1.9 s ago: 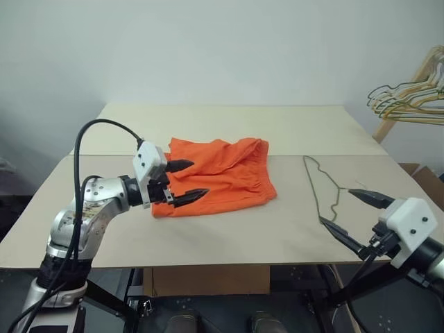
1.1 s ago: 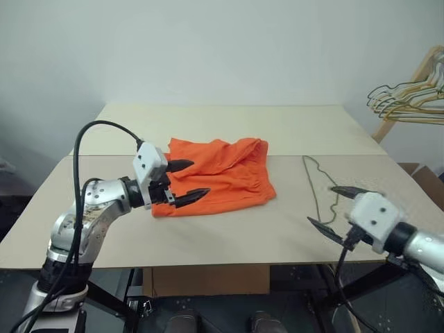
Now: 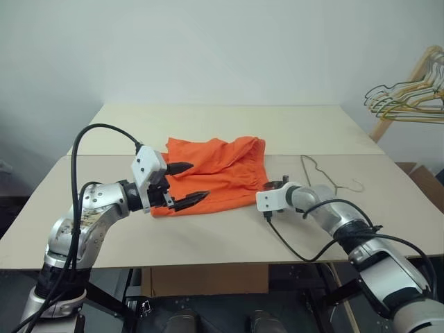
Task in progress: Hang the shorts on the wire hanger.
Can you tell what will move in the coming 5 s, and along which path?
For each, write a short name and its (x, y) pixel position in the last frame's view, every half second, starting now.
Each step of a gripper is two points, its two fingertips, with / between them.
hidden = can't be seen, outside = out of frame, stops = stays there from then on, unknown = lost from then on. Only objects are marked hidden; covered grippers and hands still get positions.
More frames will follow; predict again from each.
orange shorts: (215, 178) (215, 178) (216, 177) (219, 175) (220, 161) (232, 103) (244, 45) (231, 139) (216, 189) (214, 203) (214, 206)
green wire hanger: (327, 187) (327, 187) (331, 188) (325, 186) (325, 185) (330, 185) (335, 185) (317, 180) (311, 181) stops
left gripper: (194, 165)/(210, 192) (190, 173)/(203, 202) (176, 194)/(177, 223) (171, 195)/(171, 200) (162, 207)/(161, 210) outside outside (187, 138)/(186, 141) (179, 238)/(177, 241) (178, 237)/(171, 262) (205, 180)/(207, 211)
right gripper: (263, 185)/(262, 201) (264, 192)/(264, 196) (268, 187)/(268, 191) (273, 184)/(273, 188) (278, 162)/(278, 166) (292, 85)/(292, 89) (306, 7)/(306, 11) (294, 147)/(294, 151) (281, 201)/(281, 205) (297, 213)/(294, 232) (319, 196)/(308, 207)

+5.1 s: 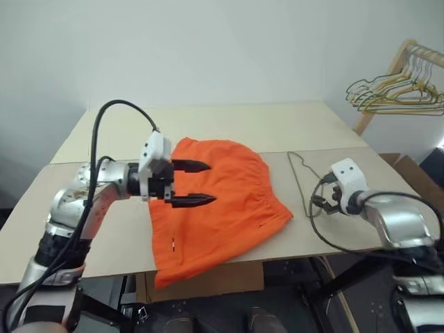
orange shorts: (214, 207) (215, 207) (217, 207) (211, 208) (207, 210) (208, 209) (209, 209) (213, 207) (221, 204) (224, 203) (224, 203)
green wire hanger: (314, 181) (314, 181) (319, 141) (284, 137) (261, 153) (259, 151) (255, 154) (250, 161) (250, 163) (275, 172) (321, 190)
left gripper: (211, 167)/(216, 198) (212, 168)/(219, 198) (216, 156)/(224, 186) (221, 145)/(229, 172) (223, 163)/(227, 183) (220, 178)/(221, 185) (215, 177)/(215, 180) (210, 177)/(210, 180) (211, 179)/(211, 181) (211, 166)/(213, 180) (214, 150)/(218, 182)
right gripper: (323, 191)/(311, 199) (322, 197)/(316, 202) (336, 172)/(332, 176) (329, 146)/(328, 150) (309, 147)/(309, 150) (307, 147)/(305, 155) (305, 149)/(300, 171) (302, 152)/(295, 179) (291, 173)/(289, 182) (304, 199)/(303, 202) (328, 229)/(327, 232)

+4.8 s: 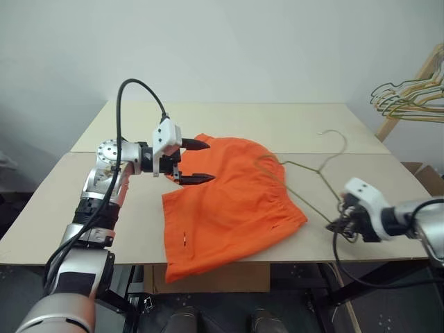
orange shorts: (226, 203) (221, 203) (219, 207) (212, 208) (206, 209) (205, 211) (205, 210) (200, 209) (203, 206) (207, 205) (200, 210)
green wire hanger: (314, 185) (333, 199) (319, 207) (315, 207) (309, 216) (298, 212) (288, 200) (279, 195) (281, 182) (265, 158) (240, 154)
left gripper: (210, 146)/(216, 177) (219, 155)/(222, 189) (215, 161)/(219, 195) (215, 160)/(219, 194) (215, 161)/(218, 195) (215, 163)/(218, 196) (215, 164)/(218, 197) (215, 163)/(217, 197) (214, 163)/(217, 197) (209, 137)/(213, 172) (201, 131)/(197, 164)
right gripper: (327, 225)/(326, 228) (329, 237)/(329, 239) (318, 246)/(318, 249) (312, 246)/(312, 248) (312, 258)/(312, 261) (303, 251)/(303, 254) (290, 236)/(290, 238) (279, 229)/(280, 232) (281, 218)/(281, 220) (281, 196)/(281, 199) (273, 190)/(273, 193)

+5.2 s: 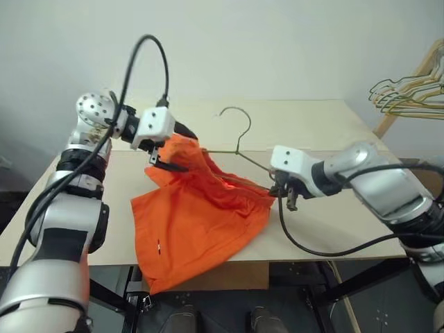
orange shorts: (196, 213) (194, 216) (193, 217) (192, 217) (191, 218) (197, 219) (210, 221) (233, 220) (234, 220) (234, 222) (228, 223)
green wire hanger: (232, 159) (232, 158) (232, 158) (232, 155) (233, 152) (233, 152) (234, 157) (232, 166) (229, 168) (225, 175) (222, 185)
left gripper: (198, 139)/(189, 170) (196, 172)/(195, 175) (196, 167)/(195, 170) (197, 168)/(195, 170) (198, 167)/(196, 170) (198, 168)/(196, 171) (198, 173)/(196, 175) (198, 181)/(196, 184) (195, 183)/(194, 186) (191, 187)/(190, 190) (188, 196)/(187, 199)
right gripper: (269, 191)/(268, 194) (271, 192)/(270, 195) (275, 188)/(272, 193) (331, 179)/(309, 193) (287, 195)/(268, 206) (267, 206)/(256, 212) (273, 205)/(273, 208) (295, 197)/(295, 200) (297, 198)/(297, 201) (297, 197)/(297, 200) (281, 197)/(278, 205)

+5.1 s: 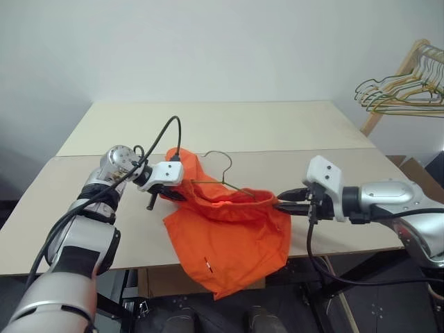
orange shorts: (226, 223) (225, 223) (228, 223) (228, 222) (232, 222) (236, 220) (240, 220) (242, 221) (246, 219) stops
green wire hanger: (221, 187) (223, 185) (227, 181) (226, 178) (236, 180) (242, 181) (250, 181) (253, 183) (259, 185) (257, 179) (254, 176)
left gripper: (187, 198)/(186, 201) (190, 195)/(189, 198) (193, 192)/(191, 195) (192, 187)/(191, 193) (189, 171)/(192, 186) (189, 172)/(192, 180) (188, 172)/(188, 180) (186, 174)/(186, 179) (181, 172)/(180, 176) (201, 166)/(196, 184) (213, 169)/(207, 185)
right gripper: (277, 197)/(273, 206) (282, 159)/(269, 187) (232, 171)/(225, 183) (226, 176)/(225, 180) (236, 178)/(235, 181) (243, 178)/(242, 182) (250, 179)/(249, 182) (254, 181)/(253, 184) (260, 183)/(259, 186) (257, 177)/(256, 180) (254, 174)/(252, 177)

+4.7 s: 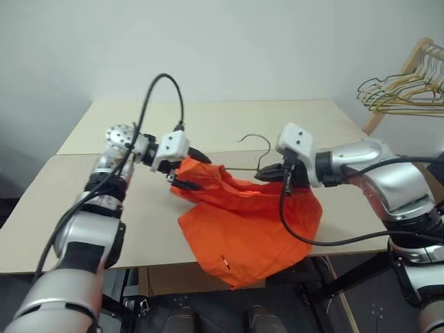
orange shorts: (248, 219) (248, 218) (247, 217) (246, 217) (245, 216) (255, 206) (297, 182) (357, 177) (390, 186) (409, 200) (415, 203)
green wire hanger: (255, 176) (253, 176) (251, 176) (251, 177) (252, 173) (285, 157) (357, 132) hidden hidden hidden hidden
left gripper: (212, 162)/(203, 188) (214, 174)/(210, 184) (213, 179)/(212, 182) (213, 179)/(211, 181) (212, 175)/(212, 181) (213, 129)/(222, 147) (220, 86)/(236, 108) (227, 71)/(244, 92) stops
right gripper: (255, 174)/(254, 177) (253, 173)/(251, 176) (284, 165)/(276, 183) (299, 179)/(292, 193) (293, 194)/(292, 197) (310, 193)/(310, 196) (352, 178)/(351, 181) (406, 159)/(405, 162) outside outside outside

